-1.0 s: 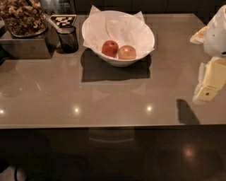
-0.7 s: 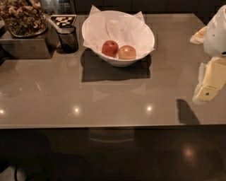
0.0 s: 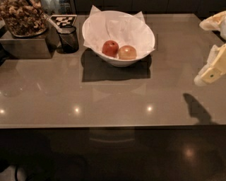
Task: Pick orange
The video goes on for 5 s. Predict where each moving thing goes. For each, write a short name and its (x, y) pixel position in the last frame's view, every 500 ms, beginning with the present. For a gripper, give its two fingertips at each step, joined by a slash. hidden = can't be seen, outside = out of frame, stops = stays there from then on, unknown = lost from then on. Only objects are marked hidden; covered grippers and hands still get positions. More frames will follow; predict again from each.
robot gripper: (198, 82)/(201, 25) (182, 54)/(187, 5) (176, 44)/(183, 0) (171, 43)/(178, 0) (156, 41)/(161, 0) (144, 42)/(146, 3) (135, 46)/(138, 11) (131, 44)/(134, 18) (127, 42)/(130, 23) (125, 48)/(127, 29) (124, 54)/(126, 35)

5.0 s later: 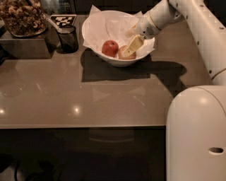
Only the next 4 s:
robot gripper: (124, 54)/(126, 35) (122, 55)/(125, 35) (120, 57)/(123, 38) (118, 58)/(120, 41) (118, 60)/(119, 43) (119, 60)/(120, 45) (119, 59)/(119, 46) (119, 59)/(119, 46) (119, 57)/(119, 44)

